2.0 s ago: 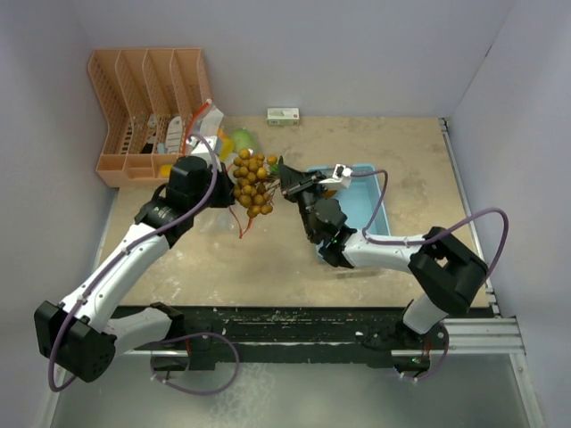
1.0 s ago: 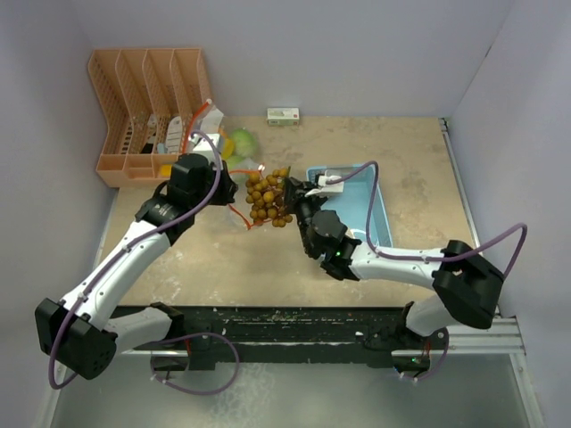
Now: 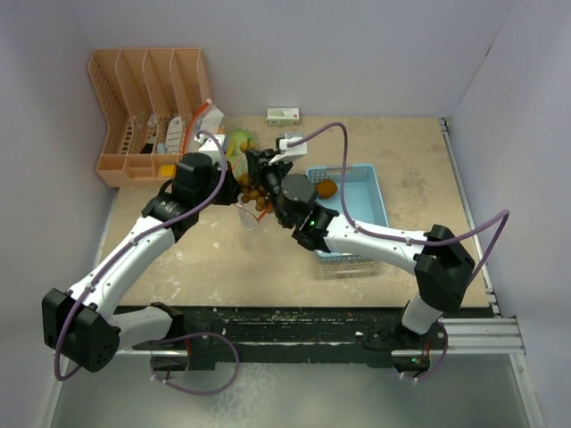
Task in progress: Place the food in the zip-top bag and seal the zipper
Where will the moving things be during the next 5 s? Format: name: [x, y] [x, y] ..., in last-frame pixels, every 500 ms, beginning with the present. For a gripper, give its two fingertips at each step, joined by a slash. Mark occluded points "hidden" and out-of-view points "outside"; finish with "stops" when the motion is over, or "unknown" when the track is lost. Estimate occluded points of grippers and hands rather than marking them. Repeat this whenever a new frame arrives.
bunch of yellow-brown longans: [253, 181] [258, 209] [267, 202] [267, 182] [262, 185] [258, 165] [257, 174] [259, 179] [266, 189] [270, 200] [271, 212]
clear zip-top bag with orange zipper: [249, 200] [232, 217] [240, 222] [251, 217] [247, 226] [249, 227] [245, 223] [248, 223] [243, 225] [251, 223] [257, 221]
robot's left gripper: [242, 187]/[242, 187] [243, 191]/[243, 191] [247, 192]/[247, 192] [247, 194]/[247, 194] [247, 197]/[247, 197] [247, 198]/[247, 198] [248, 192]/[248, 192] [253, 195]/[253, 195] stops
robot's right gripper: [247, 151]/[249, 150] [262, 193]/[263, 192] [267, 183]/[269, 182] [281, 159]/[283, 159] [276, 157]/[278, 157] [287, 142]/[288, 143] [284, 155]/[285, 156] [285, 160]/[286, 161] [290, 177]/[292, 177] [301, 190]/[303, 190] [284, 199]/[286, 198]

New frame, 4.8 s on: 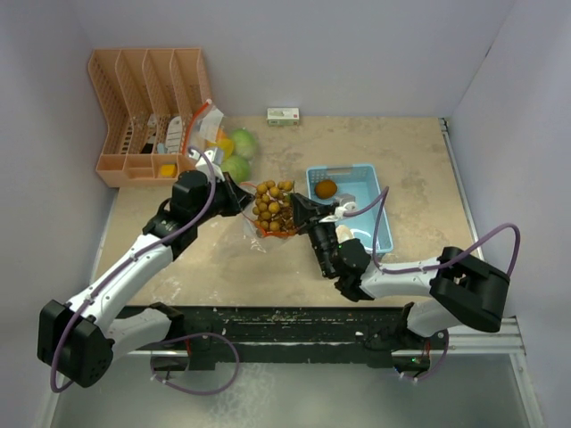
bunch of yellow-brown longans: [274, 208] [266, 219] [262, 222] [258, 220] [258, 219] [262, 221] [263, 222] [262, 220] [261, 219] [261, 212] [258, 208]
clear zip-top bag with orange zipper: [259, 221] [254, 221] [253, 219] [256, 215] [260, 211] [263, 212] [265, 214] [265, 212] [264, 211] [263, 203] [259, 199]
robot's left gripper: [253, 196]/[253, 196] [255, 199]/[255, 199] [255, 197]/[255, 197] [256, 196]/[256, 196] [263, 186]/[263, 186] [263, 192]/[263, 192] [263, 191]/[263, 191] [263, 191]/[263, 191] [262, 189]/[262, 189] [261, 189]/[261, 189] [245, 194]/[245, 194]
robot's right gripper: [292, 194]/[294, 193] [273, 208]/[275, 206] [262, 209]/[263, 208] [262, 192]/[264, 191] [257, 209]/[268, 204] [259, 203]/[281, 194] [280, 224]/[293, 219] [277, 240]/[286, 236] [280, 232]/[289, 230] [280, 225]/[280, 225] [285, 173]/[285, 173]

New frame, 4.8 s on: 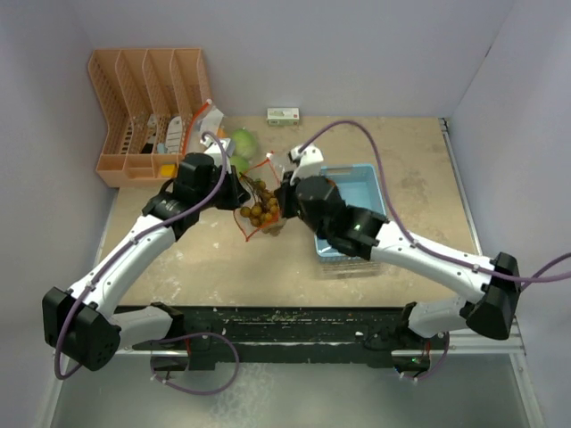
bunch of yellow-brown longans: [261, 208] [252, 208] [252, 210] [240, 221] [231, 227] stops
clear zip-top bag with orange zipper: [262, 198] [252, 200] [250, 201] [241, 212] [235, 220] stops
dark purple round fruit: hidden [324, 220] [324, 220] [324, 220] [324, 220] [326, 221] [329, 222] [332, 211] [280, 212] [256, 224] [246, 237]
robot's left gripper: [249, 195]/[249, 195] [235, 184]/[235, 184] [232, 194]/[232, 194] [224, 196]/[224, 196] [228, 201]/[228, 201] stops
robot's right gripper: [277, 190]/[277, 190] [272, 201]/[272, 201] [270, 191]/[270, 191] [275, 199]/[296, 191] [322, 189]/[353, 190] [315, 215]/[342, 215] [321, 222]/[343, 222] [326, 219]/[344, 219] [263, 215]/[279, 206] [231, 226]/[248, 216] [237, 219]/[264, 204]

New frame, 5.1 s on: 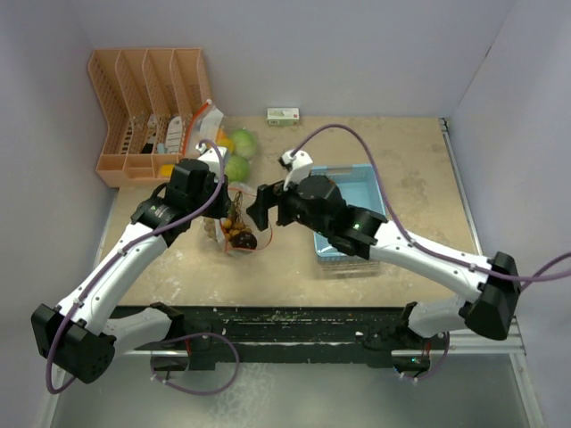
brown kiwi: hidden [326, 188] [324, 189] [322, 189] hidden [332, 193] [332, 194] [334, 195] hidden [260, 219] [249, 216]
robot's right gripper: [249, 208]/[278, 196] [319, 187]/[349, 191] [316, 191]/[343, 199] [315, 188]/[338, 196] [326, 194]/[338, 198] [326, 187]/[350, 193] [319, 186]/[343, 191] [328, 191]/[345, 193] [326, 188]/[344, 190] [261, 220]/[276, 209] [234, 219]/[250, 209]

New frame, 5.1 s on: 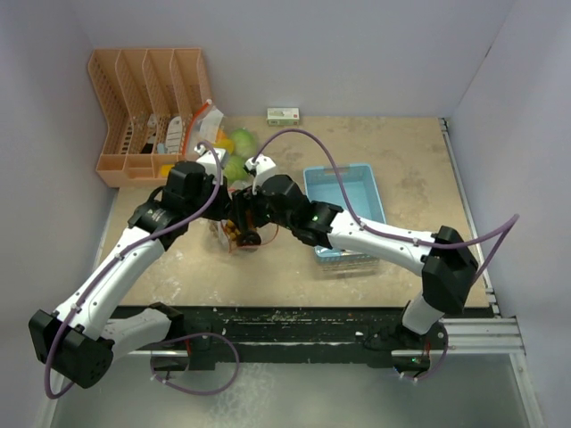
bunch of yellow-brown longans: [234, 228] [234, 228] [236, 230] [236, 230] [236, 230] [236, 230] [236, 230] [232, 230] [232, 230] [233, 228] [243, 217]
clear zip-top bag with orange zipper: [243, 219] [244, 219] [244, 222] [244, 223] [244, 223] [244, 223] [243, 223] [242, 221] [240, 223] [242, 218] [247, 203]
dark purple round fruit: [249, 240] [251, 241] [249, 244] [247, 247] [247, 247] [246, 247] [246, 247] [248, 244] [250, 246] [251, 239] [252, 222]
cream and brown mushroom: hidden hidden [347, 241] [348, 242] [340, 238] [276, 220] [246, 219] [235, 229] [234, 230] [233, 228] [238, 226]
robot's right gripper: [230, 215]/[253, 203] [250, 212]/[280, 199] [337, 219]/[368, 222] [335, 240]/[355, 241] [341, 229]/[350, 229] [267, 221]/[274, 217] [236, 220]/[244, 215] [236, 220]/[257, 208] [259, 244]/[279, 236] [266, 225]/[266, 225] [256, 185]/[256, 185]

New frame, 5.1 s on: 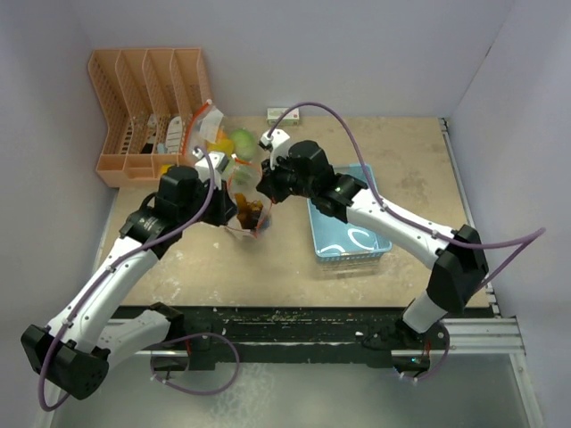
bunch of yellow-brown longans: [244, 216] [244, 239] [254, 238] [262, 239] [267, 241] [269, 241] [267, 237] [266, 236] [257, 239] [246, 243] [242, 247]
clear zip-top bag with orange zipper: [248, 202] [250, 223] [256, 229] [264, 234] [273, 238] [278, 239] [276, 235] [275, 234] [270, 231] [263, 233] [256, 240]
dark purple round fruit: [252, 220] [261, 235] [264, 242] [272, 243] [282, 242] [287, 239] [285, 234] [284, 231] [279, 231] [271, 235] [268, 238]
brown kiwi: [244, 207] hidden hidden hidden hidden [264, 255] [261, 252] [260, 251] [255, 249] [249, 252] [246, 258]
cream and brown mushroom: [239, 226] [242, 248] [248, 252] [256, 257] [267, 261] [272, 262] [271, 257] [270, 255] [266, 253] [261, 255] [260, 259]
robot's left gripper: [239, 209]/[239, 209] [240, 217]/[251, 224] [201, 204]/[229, 230] [226, 200]/[244, 234] [234, 206]/[247, 242] [246, 220]/[253, 255] [248, 220]/[254, 250] [252, 218]/[257, 237] [253, 220]/[253, 220] [241, 215]/[241, 215] [239, 221]/[239, 221]
robot's right gripper: [256, 188]/[256, 188] [257, 204]/[257, 204] [265, 218]/[265, 218] [269, 217]/[269, 217] [267, 220]/[267, 220] [263, 214]/[263, 214] [258, 205]/[258, 205] [256, 203]/[256, 203] [256, 198]/[256, 198] [262, 209]/[270, 185] [273, 210]/[282, 178]

